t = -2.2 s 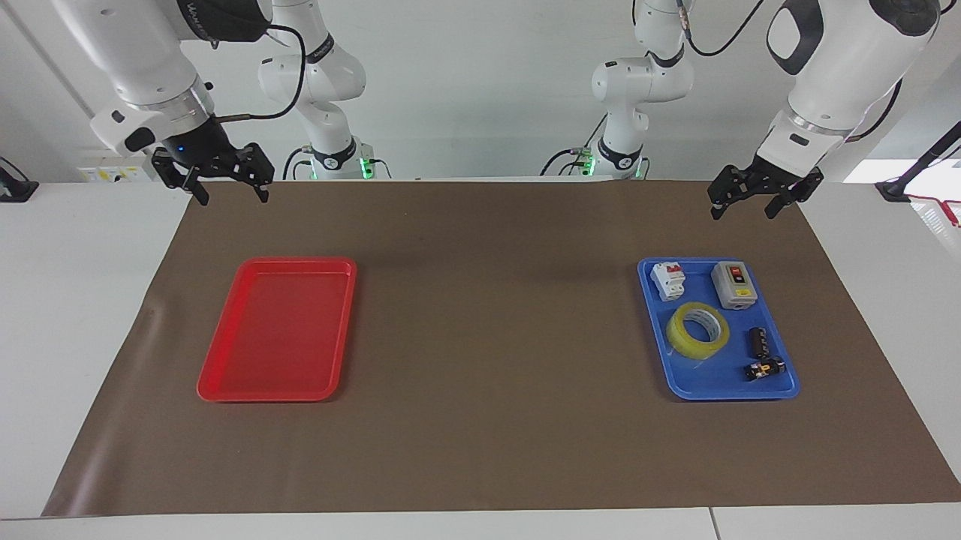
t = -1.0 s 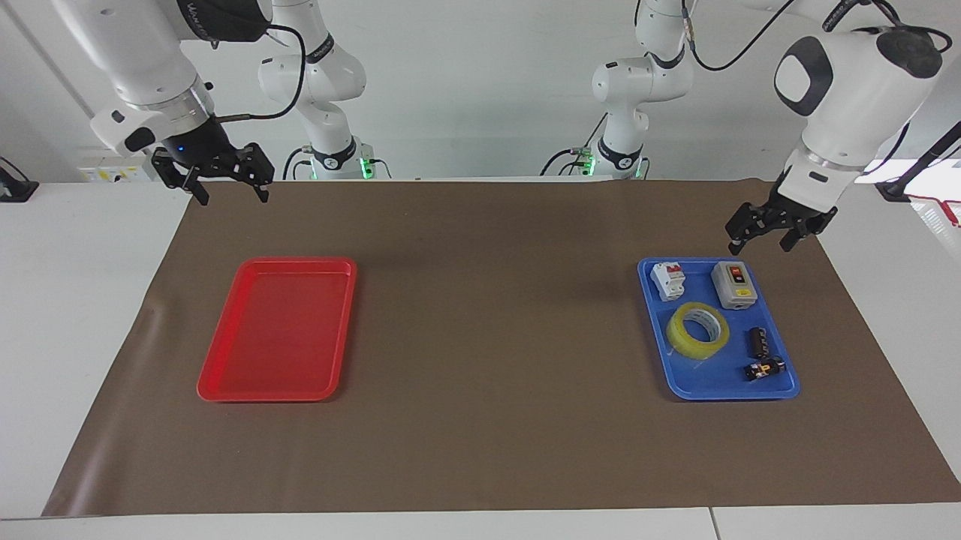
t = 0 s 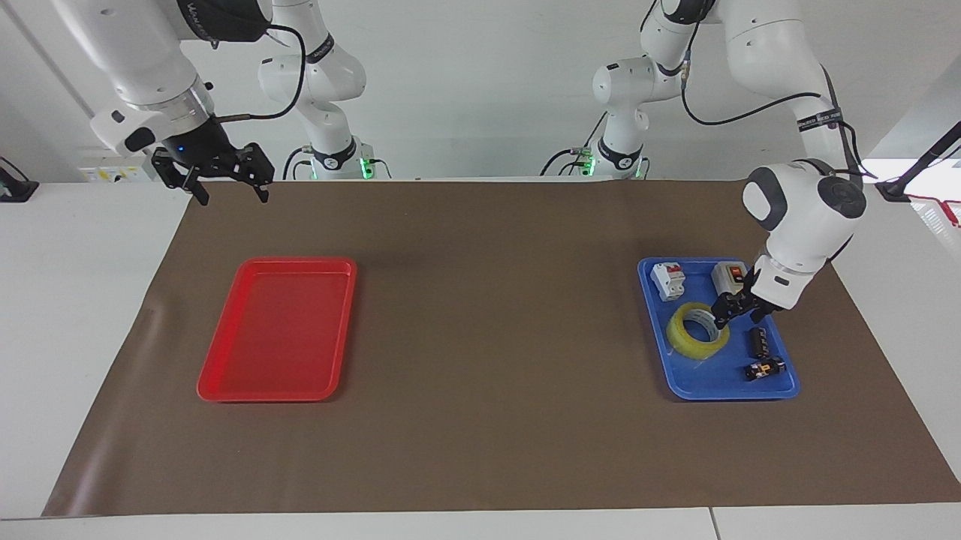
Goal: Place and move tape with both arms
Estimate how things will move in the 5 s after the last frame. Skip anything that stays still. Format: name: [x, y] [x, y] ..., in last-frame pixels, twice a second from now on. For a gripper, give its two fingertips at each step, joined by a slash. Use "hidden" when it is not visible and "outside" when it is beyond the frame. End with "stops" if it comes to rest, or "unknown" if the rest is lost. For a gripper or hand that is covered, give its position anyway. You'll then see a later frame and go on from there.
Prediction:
yellow tape roll: [698, 330] [699, 329] [686, 318] [619, 303] [509, 306] stops
robot's left gripper: [723, 325]/[757, 319] [718, 326]/[737, 323] [719, 318]/[728, 316] [615, 294]/[624, 292] [526, 300]/[535, 298] [513, 305]/[533, 298] [575, 290]/[613, 273] [701, 226]/[748, 220] [713, 195]/[763, 190] [703, 187]/[752, 185] [705, 188]/[754, 186]
robot's right gripper: [206, 200]/[262, 198] [206, 200]/[262, 198] [206, 200]/[262, 198] [206, 200]/[262, 198] [206, 200]/[262, 198] [201, 201]/[258, 199] [206, 203]/[261, 201] [311, 236]/[363, 230] [440, 292]/[484, 287] [463, 324]/[503, 315] [474, 326]/[495, 319]

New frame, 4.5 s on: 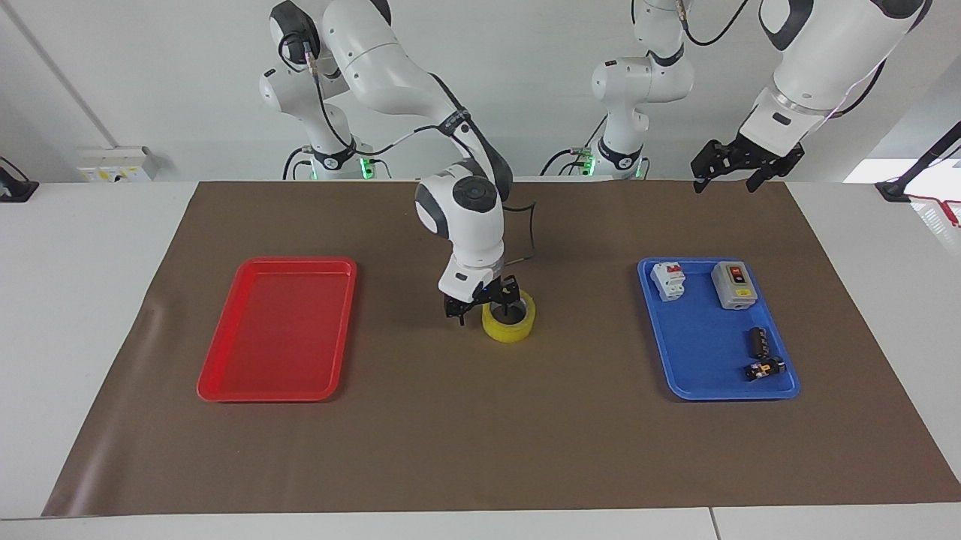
yellow tape roll: [508, 314] [506, 312] [479, 310] [393, 310] [303, 310] [286, 306] stops
robot's right gripper: [463, 324]/[503, 315] [474, 327]/[495, 319] [475, 323]/[484, 320] [349, 322]/[360, 320] [275, 327]/[285, 324] [264, 322]/[273, 319] [262, 325]/[271, 322] [255, 327]/[276, 320] [239, 274]/[288, 270] [194, 183]/[251, 186] [196, 186]/[252, 189]

